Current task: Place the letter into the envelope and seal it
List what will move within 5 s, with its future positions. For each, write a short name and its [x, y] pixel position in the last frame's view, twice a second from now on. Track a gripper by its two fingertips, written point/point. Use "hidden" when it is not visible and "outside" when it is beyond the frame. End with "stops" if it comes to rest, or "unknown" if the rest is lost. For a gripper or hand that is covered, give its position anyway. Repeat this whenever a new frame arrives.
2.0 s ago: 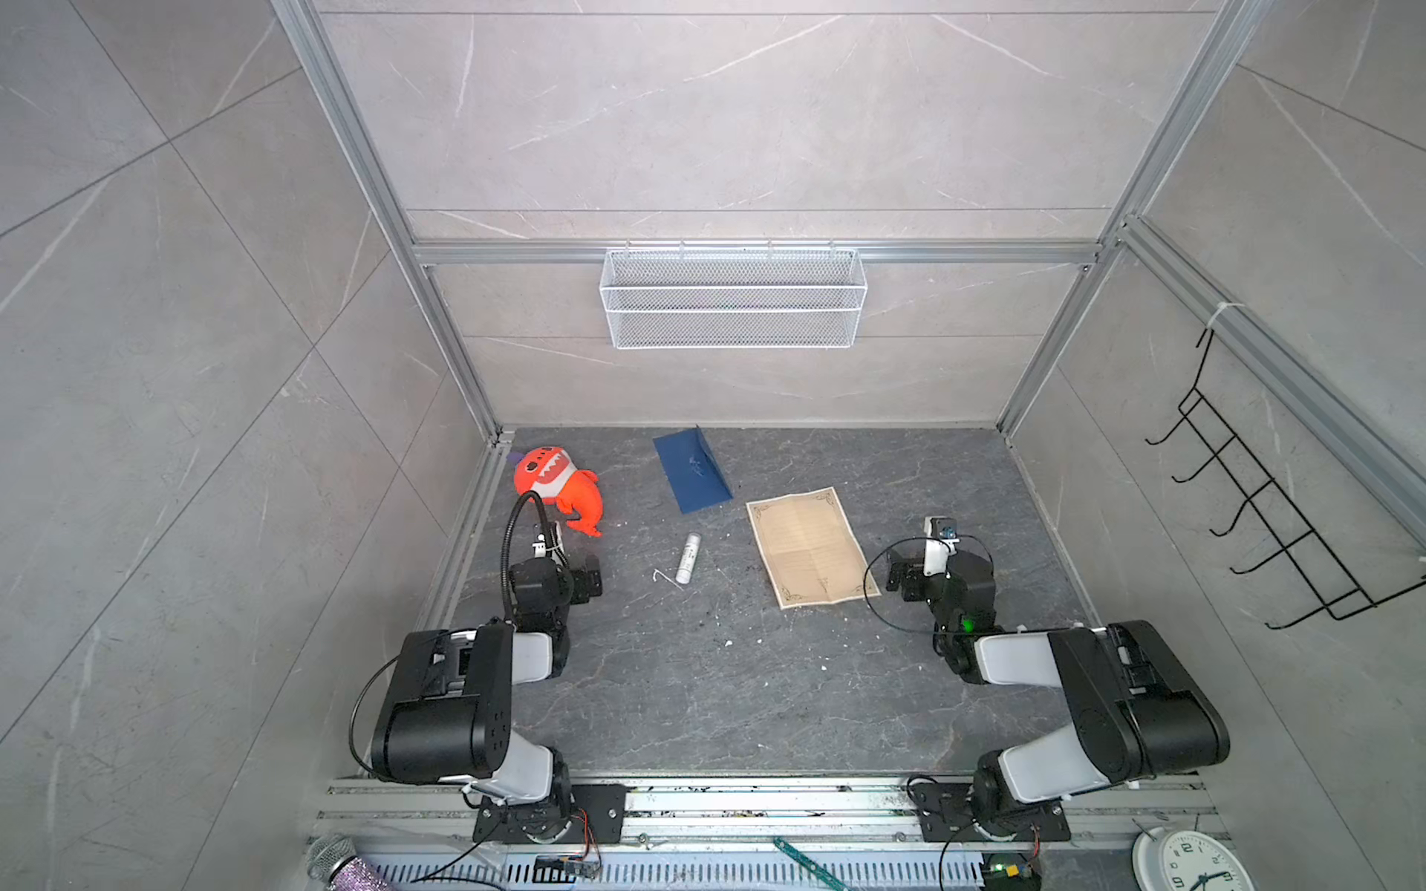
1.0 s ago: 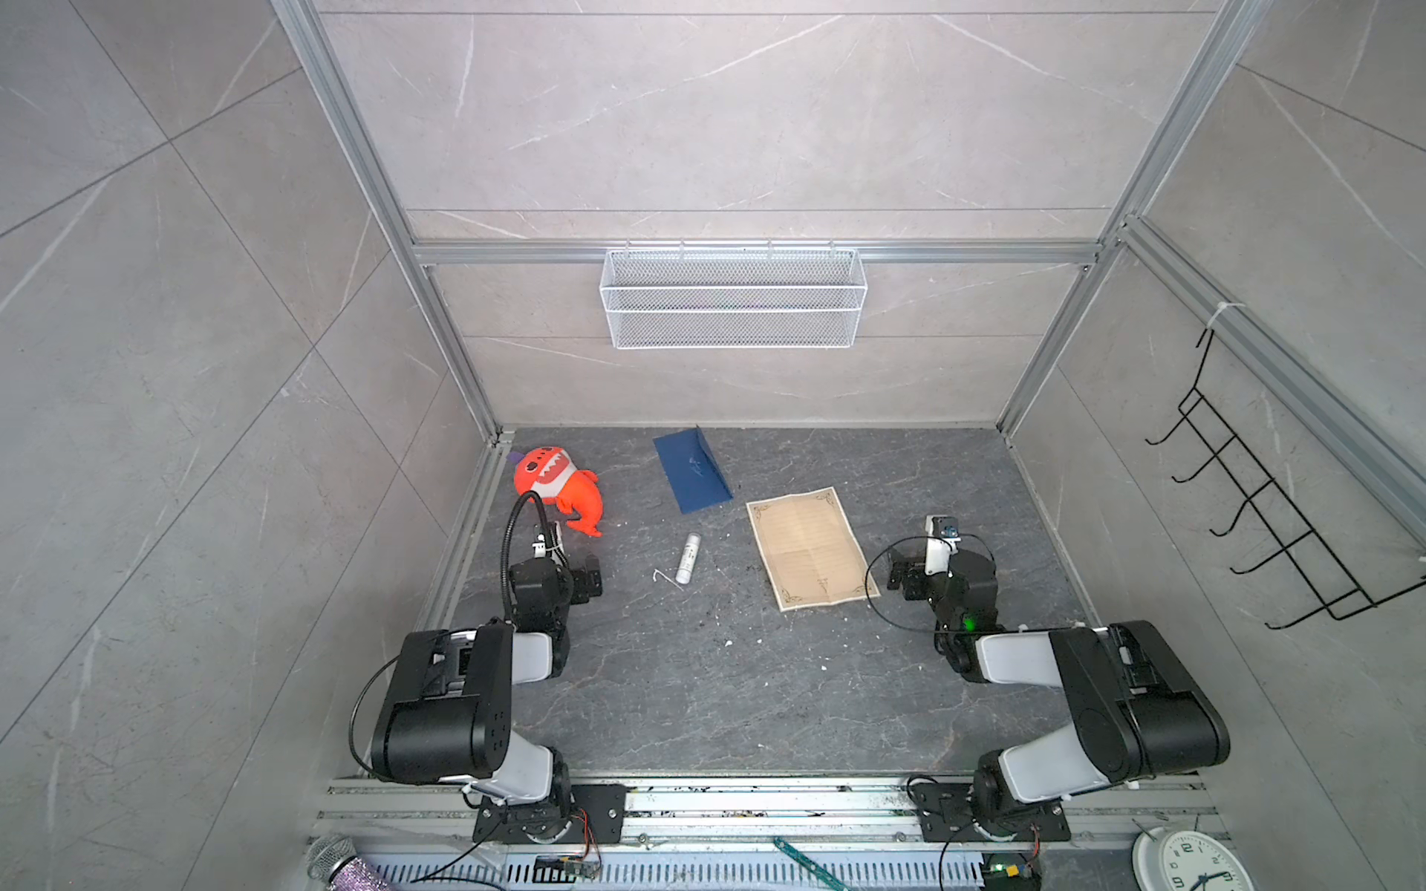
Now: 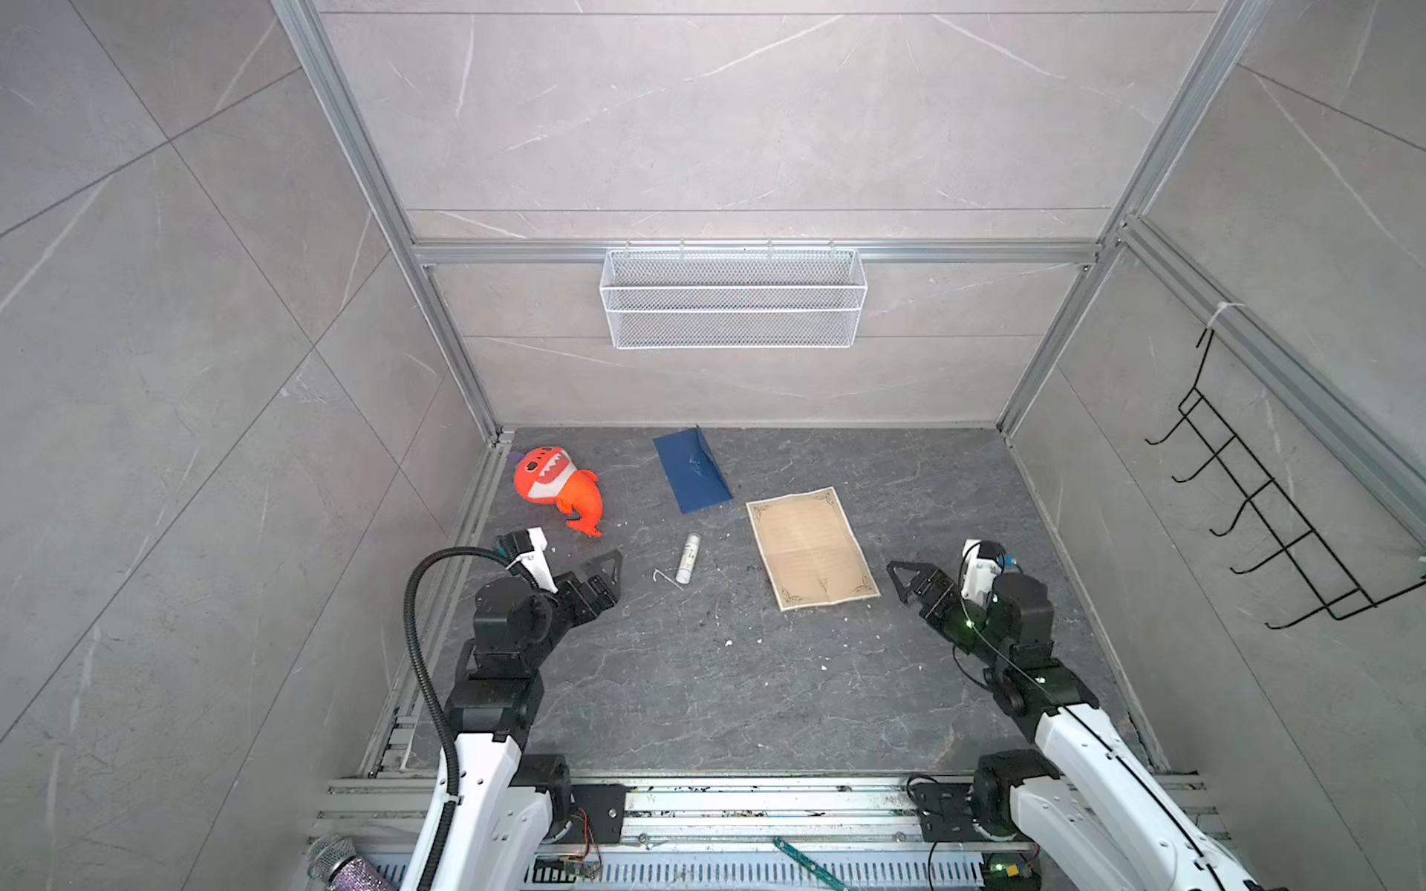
beige paper letter: [811, 548] [811, 548] [811, 548] [810, 547] [804, 544] [809, 528] [842, 480] [840, 521] [821, 545] [796, 561] [779, 572]
robot's left gripper: [575, 571]/[617, 554] [673, 600]/[714, 599] [677, 589]/[718, 588] [676, 590]/[717, 588] [679, 587]/[718, 584] [677, 578]/[719, 578] [676, 514]/[725, 536] [688, 505]/[733, 549] [725, 514]/[756, 559] [744, 532]/[758, 557] [751, 542]/[751, 542]
robot's right gripper: [890, 565]/[917, 590] [858, 592]/[875, 628] [837, 590]/[853, 624] [834, 570]/[845, 603] [831, 574]/[834, 586] [834, 562]/[835, 563] [840, 467]/[841, 467] [869, 523]/[870, 523] [875, 540]/[876, 539] [854, 549]/[855, 548] [841, 552]/[842, 550]

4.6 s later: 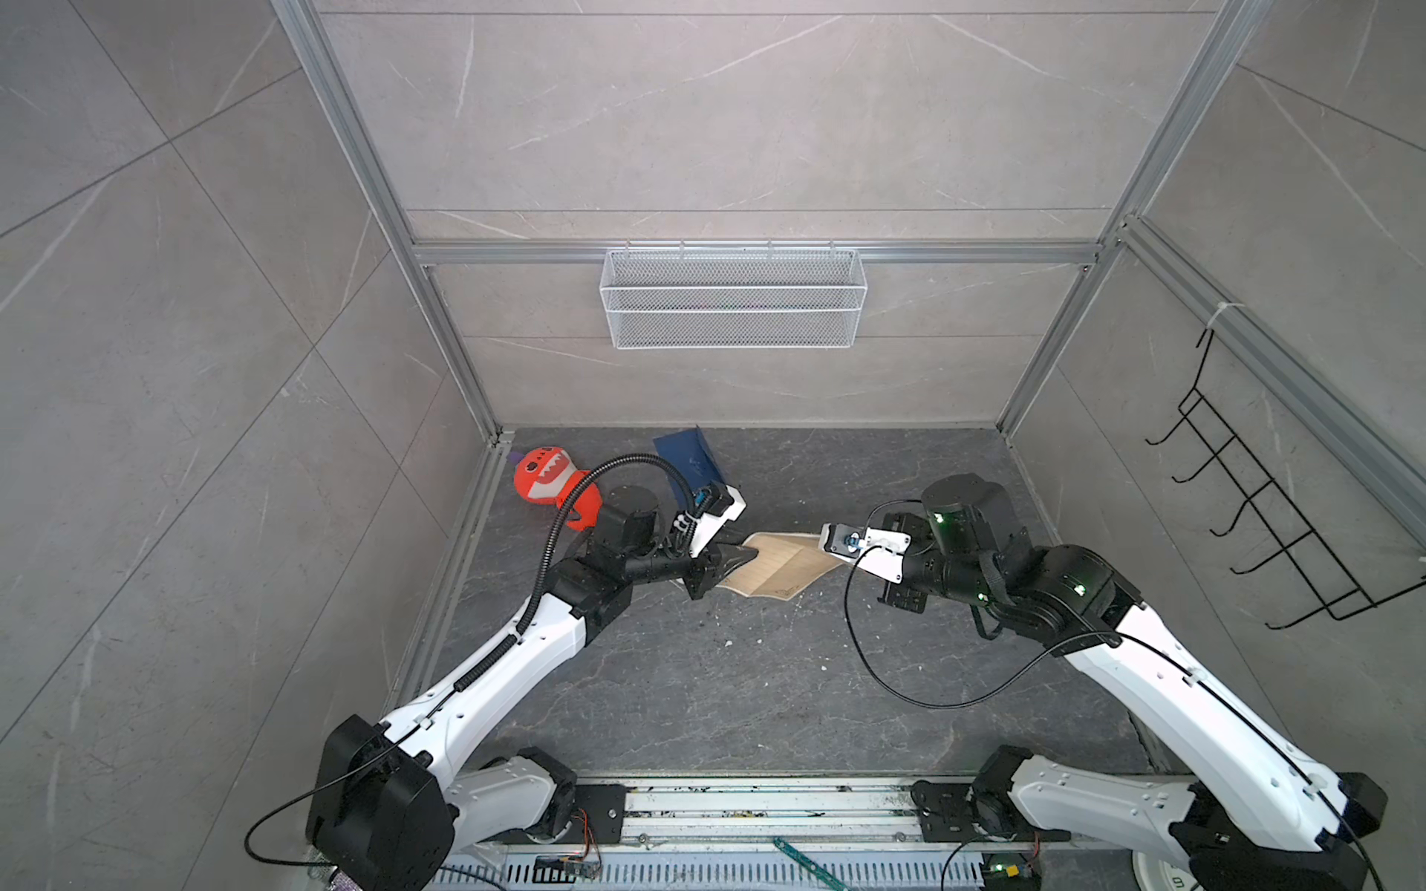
beige paper letter: [791, 564] [776, 575] [761, 586] [755, 599] [753, 599] [757, 597] [765, 599] [763, 603] [757, 605] stops
robot's left gripper: [747, 537]/[755, 551] [749, 542]/[749, 542] [740, 554]/[740, 554] [745, 570]/[745, 570] [747, 574]/[747, 574] [744, 572]/[747, 583] [734, 561]/[742, 617] [743, 572]/[747, 608] [747, 579]/[749, 598] [748, 589]/[748, 599] [748, 594]/[748, 594]
robot's right gripper: [850, 551]/[850, 550] [838, 561]/[843, 540] [823, 604]/[832, 536] [770, 581]/[773, 545] [755, 576]/[755, 564] [756, 575]/[756, 574] [774, 590]/[774, 589] [765, 590]/[765, 589] stops

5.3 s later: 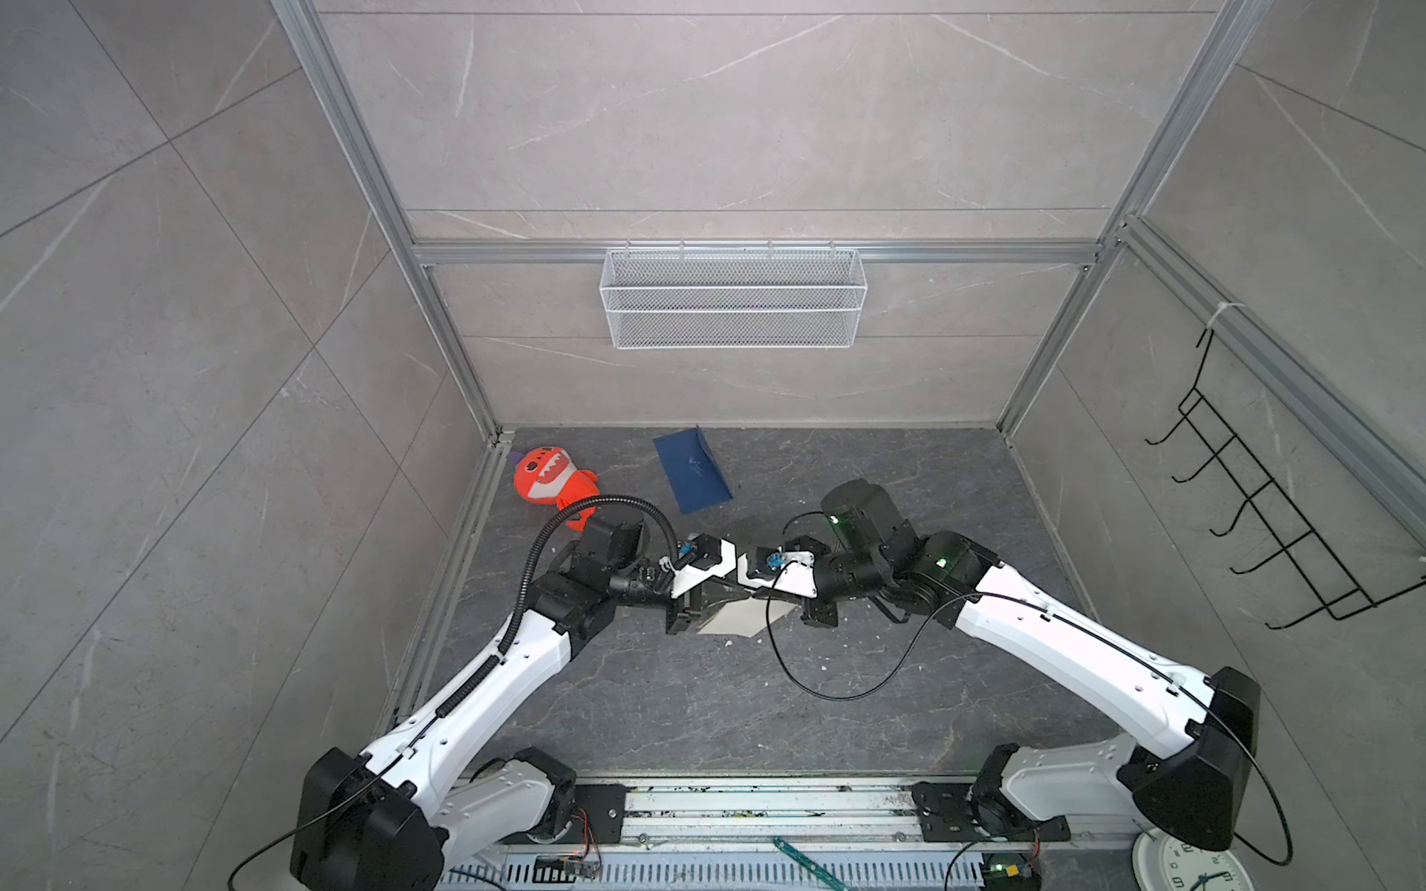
beige paper letter: [746, 610] [744, 613] [748, 605] [761, 609] [759, 610] [761, 610] [764, 616] [759, 581] [765, 562] stops
robot's left gripper: [748, 595]/[748, 595] [746, 593]/[746, 593] [746, 593]/[746, 593] [746, 593]/[746, 593] [746, 595]/[746, 595] [745, 595]/[745, 595] [745, 595]/[745, 595] [740, 567]/[740, 567] [738, 547]/[738, 547] [743, 548]/[743, 548] [748, 552]/[748, 552]
robot's right gripper: [755, 596]/[755, 595] [762, 603]/[762, 596] [778, 601]/[779, 595] [794, 603]/[794, 599] [806, 610]/[807, 606] [827, 618]/[828, 613] [837, 620]/[838, 614] [847, 598]/[872, 558] [818, 592]/[841, 559] [790, 574]/[810, 542] [783, 557]/[788, 547]

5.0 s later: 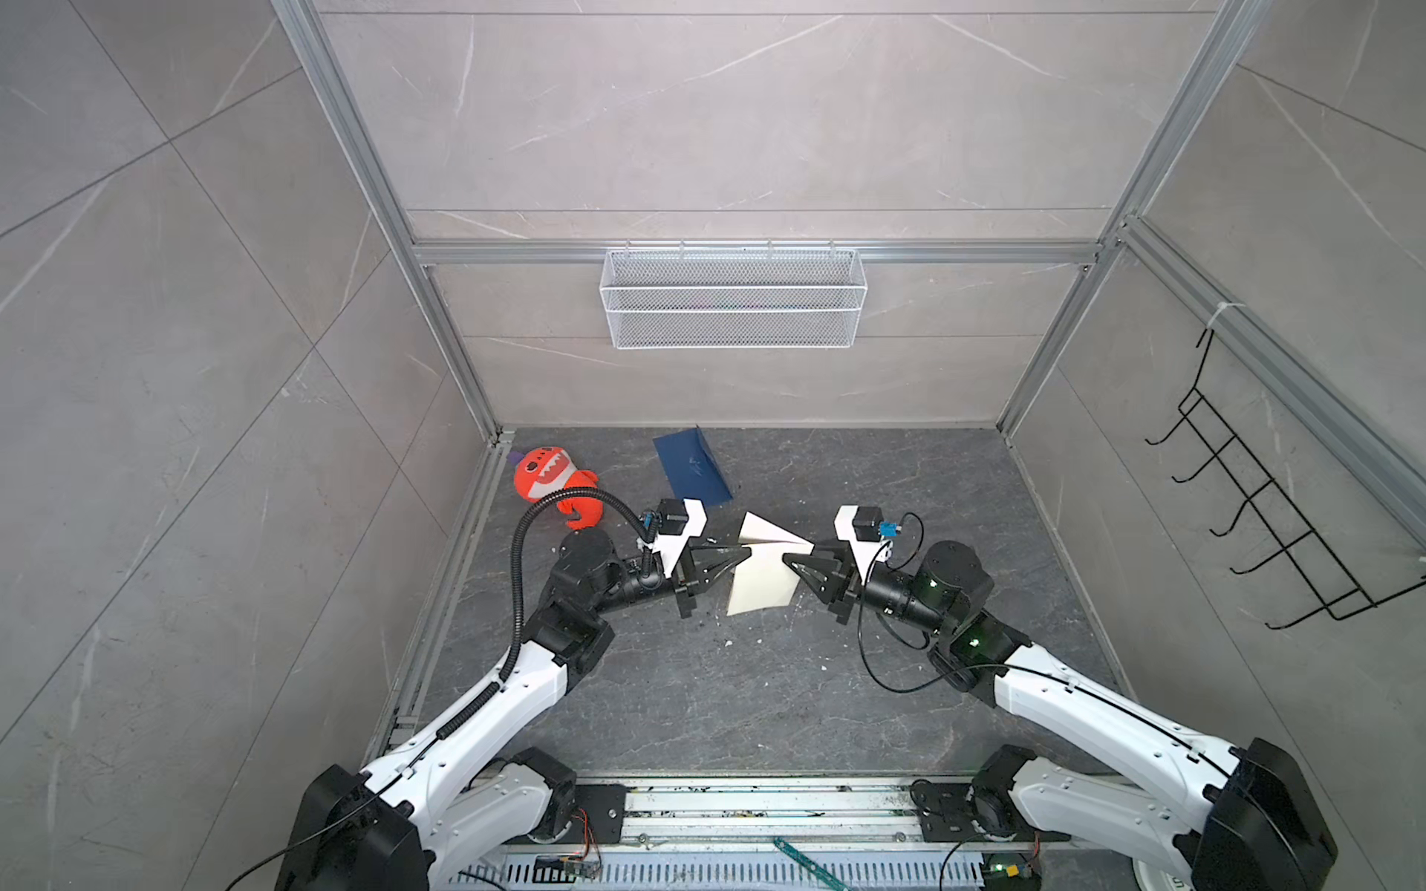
beige paper letter: [769, 564] [773, 575] [786, 616] [786, 634] [783, 638] [782, 637] [781, 626] [780, 615] [781, 606] [774, 597] [731, 578]
robot's left gripper: [748, 552]/[748, 552] [746, 552]/[750, 565] [747, 544]/[758, 594] [777, 574]/[782, 624] [784, 592]/[785, 618] [782, 613]/[782, 615] [779, 613]/[779, 613] [777, 598]/[777, 598] [765, 586]/[765, 586] [758, 580]/[758, 580] [737, 568]/[737, 568]
robot's right gripper: [783, 557]/[788, 547] [789, 567]/[789, 565] [800, 601]/[800, 600] [789, 621]/[789, 620] [787, 623]/[787, 622] [788, 621]/[788, 620] [789, 616]/[791, 599] [793, 605]/[794, 603] [801, 607]/[803, 600] [806, 609]/[808, 598] [804, 609]/[813, 583]

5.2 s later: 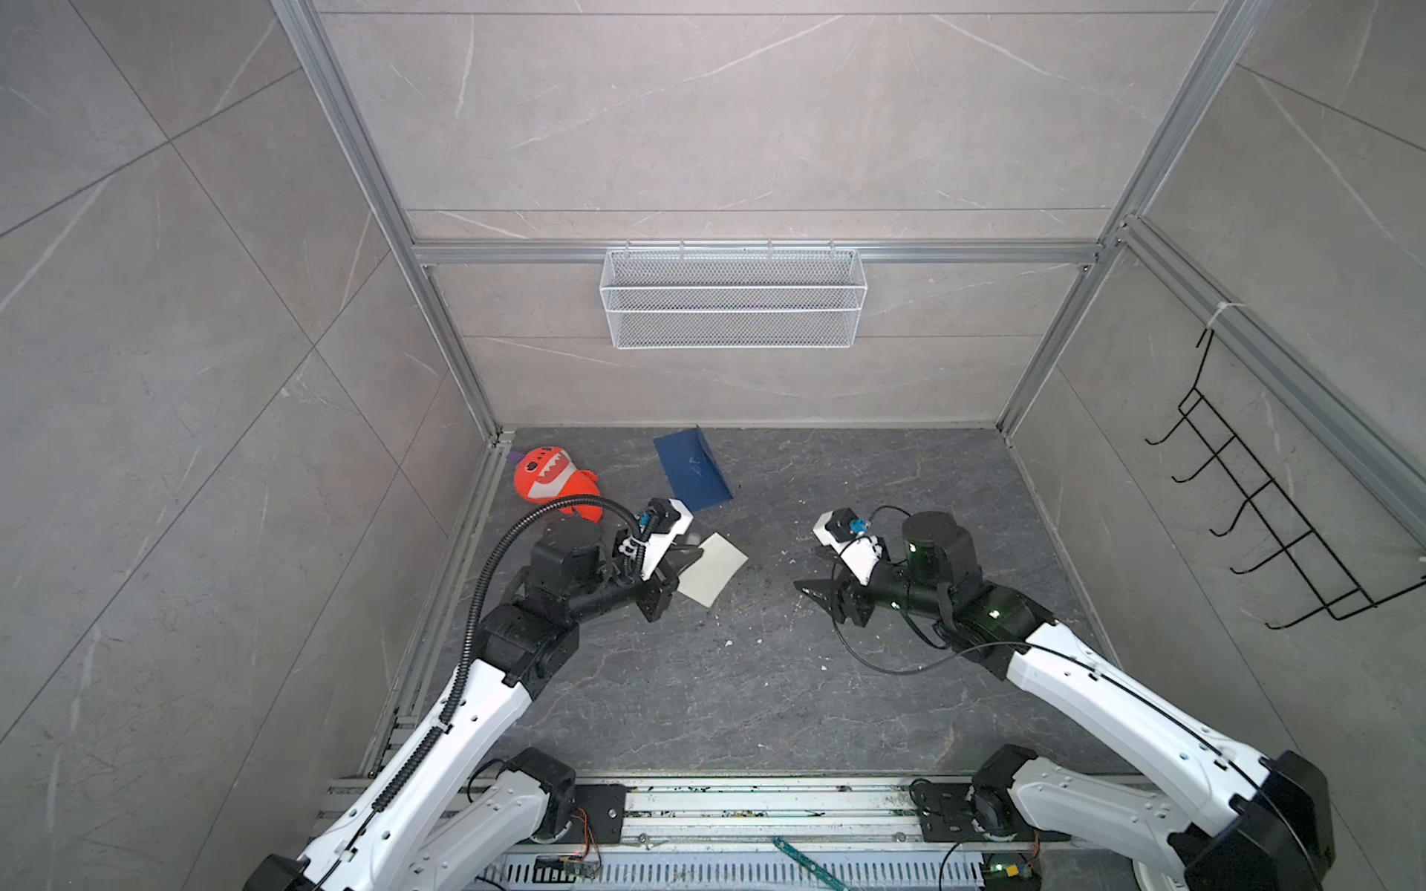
beige paper letter: [711, 570] [664, 573] [648, 587] stops
robot's left gripper: [700, 551]/[700, 551] [645, 548]/[645, 548] stops
robot's right gripper: [796, 584]/[815, 552] [746, 493]/[781, 474] [706, 465]/[741, 449] [712, 481]/[739, 466] [720, 490]/[735, 479] [728, 483]/[728, 482] [747, 457]/[747, 456] [726, 463]/[758, 448] [700, 477]/[740, 465] [689, 505]/[728, 497] [674, 496]/[713, 493]

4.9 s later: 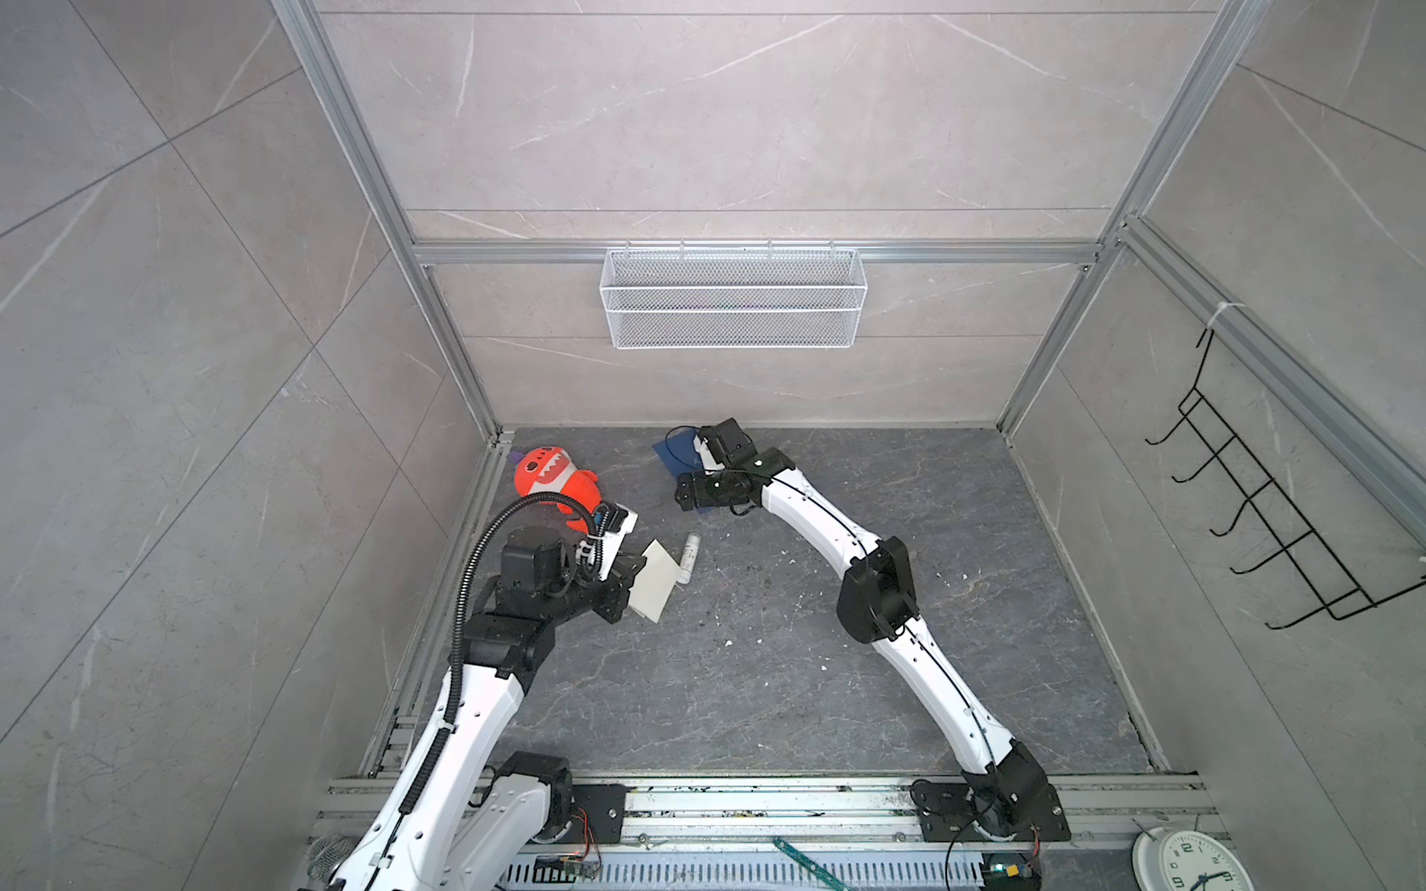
beige paper letter: [653, 581] [653, 581] [653, 581] [653, 581] [653, 581] [655, 581] [655, 581] [655, 581] [655, 581] [664, 580] [682, 583]
dark blue envelope: [700, 470] [700, 470] [709, 476] [734, 500] [742, 506] [745, 506] [746, 506] [748, 504] [758, 505] [779, 529] [786, 583]
robot's right gripper: [676, 497]/[715, 492] [676, 494]/[715, 498] [693, 500]/[735, 502] [733, 531]/[777, 531] [756, 548]/[803, 550] [747, 472]/[790, 455] [740, 479]/[767, 462] [756, 481]/[764, 475] [772, 481]/[772, 481] [808, 496]/[809, 496] [821, 570]/[822, 571]

